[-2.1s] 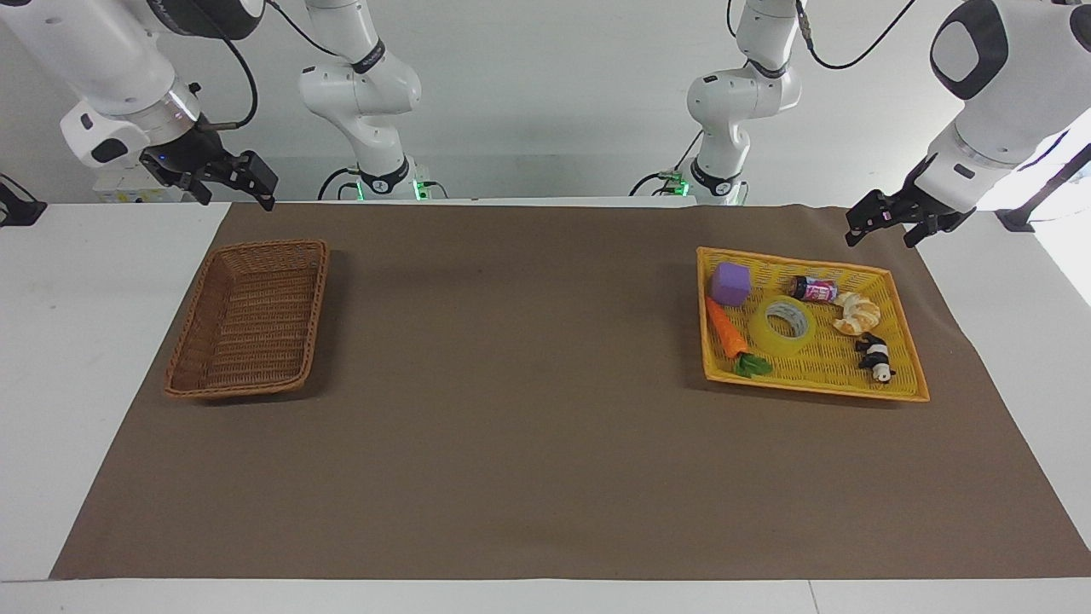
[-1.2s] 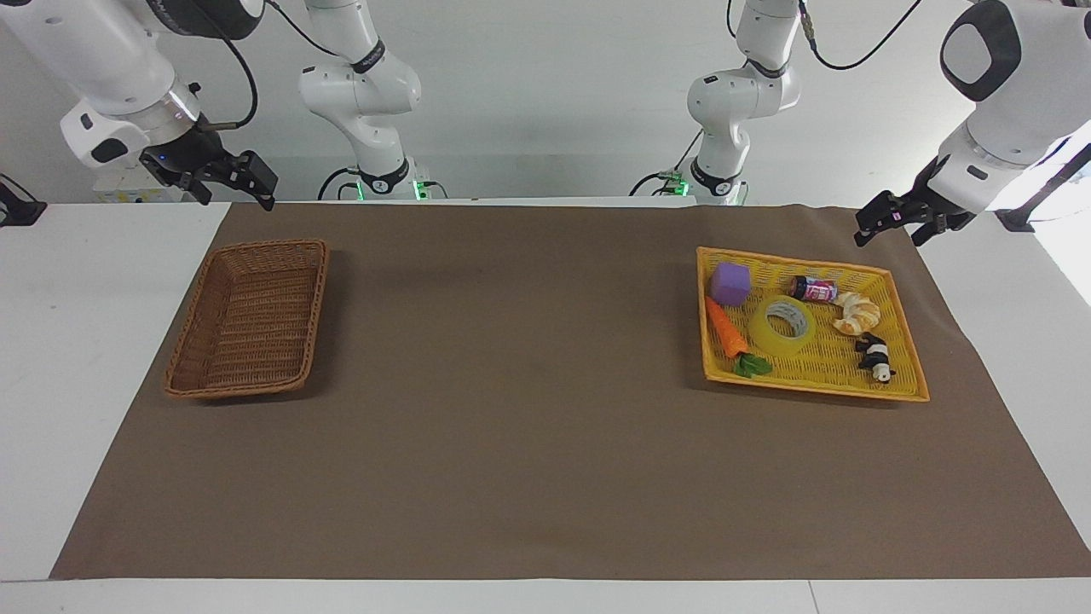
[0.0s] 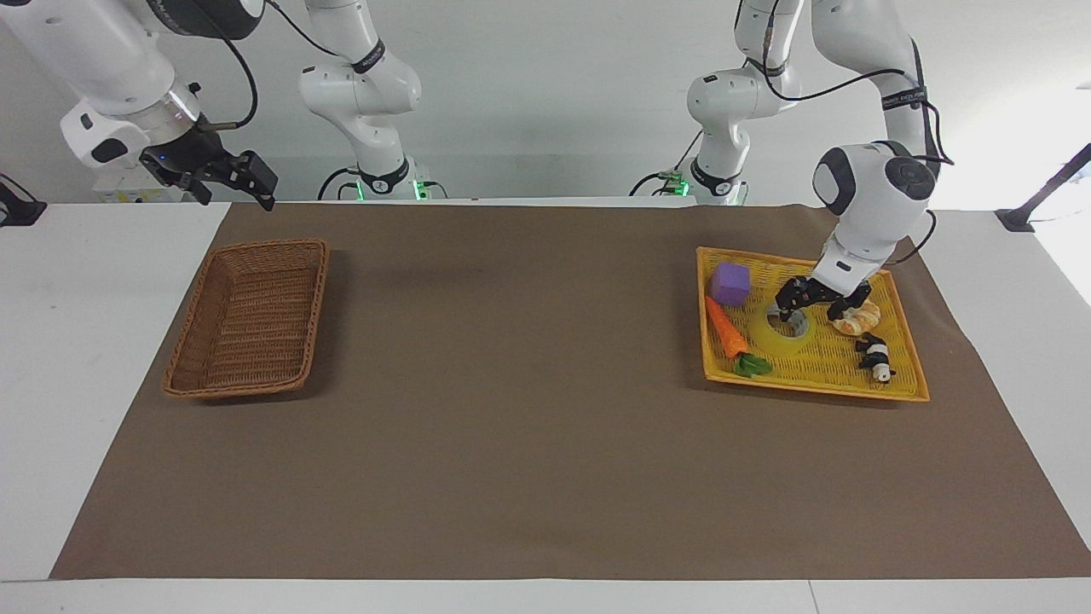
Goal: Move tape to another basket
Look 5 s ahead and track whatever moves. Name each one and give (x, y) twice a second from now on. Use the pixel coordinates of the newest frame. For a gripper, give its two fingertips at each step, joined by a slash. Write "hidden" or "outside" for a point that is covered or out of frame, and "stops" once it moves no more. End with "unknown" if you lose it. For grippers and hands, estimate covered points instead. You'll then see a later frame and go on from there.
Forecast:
yellow tape roll: (782, 326) (782, 326) (781, 324) (803, 297) (661, 277) (623, 263) (625, 261) (624, 256) stops
robot's left gripper: (785, 320)/(829, 319) (778, 326)/(818, 325) (793, 332)/(803, 332) (830, 305)/(841, 305) (675, 289)/(687, 290) (640, 280)/(652, 281) (643, 277)/(655, 279) (639, 271)/(651, 273) stops
robot's right gripper: (209, 200)/(268, 205) (209, 200)/(268, 205) (209, 200)/(268, 205) (209, 200)/(268, 205) (209, 200)/(268, 205) (209, 201)/(269, 204) (280, 226)/(329, 199) (432, 274)/(459, 235) (536, 277)/(561, 245) (562, 262)/(590, 238) (578, 257)/(607, 234)

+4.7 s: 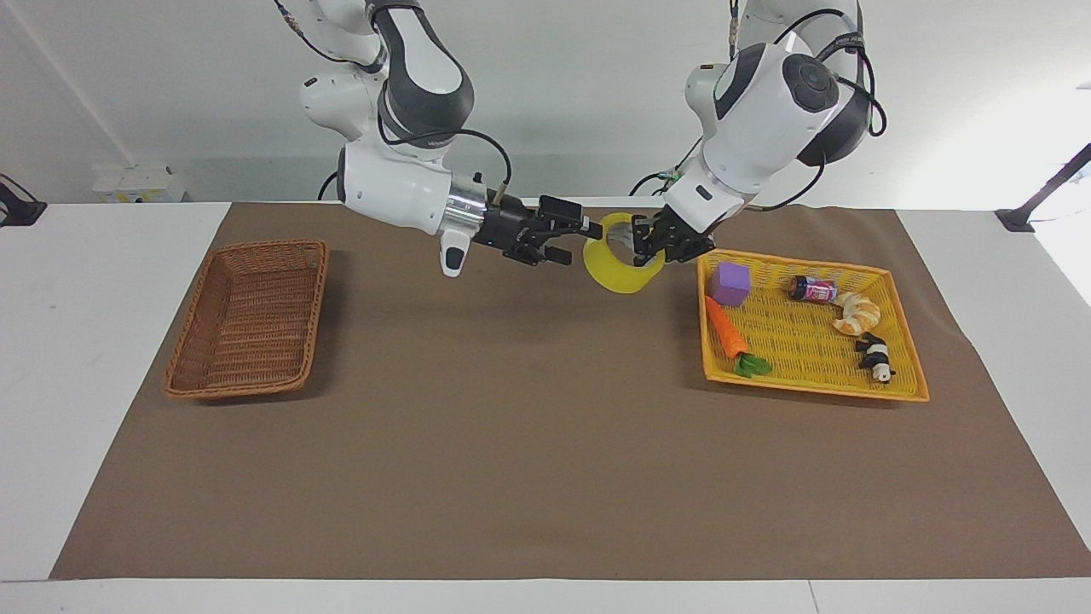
yellow tape roll: (622, 252) (622, 252) (622, 252) (622, 252) (618, 255) (544, 270) (383, 280) (267, 270) (262, 290) (264, 303) (259, 310)
robot's left gripper: (637, 268)/(649, 270) (637, 268)/(649, 270) (638, 268)/(649, 270) (638, 267)/(649, 269) (631, 257)/(663, 263) (720, 235)/(770, 240) (840, 248)/(896, 249) (872, 248)/(927, 248) stops
robot's right gripper: (571, 258)/(600, 234) (587, 255)/(618, 232) (590, 255)/(618, 235) (601, 252)/(619, 239) (599, 254)/(617, 241) (540, 273)/(558, 261) (355, 283)/(368, 270) (234, 263)/(248, 250) (245, 294)/(258, 281) (243, 303)/(259, 288) (195, 290)/(234, 262)

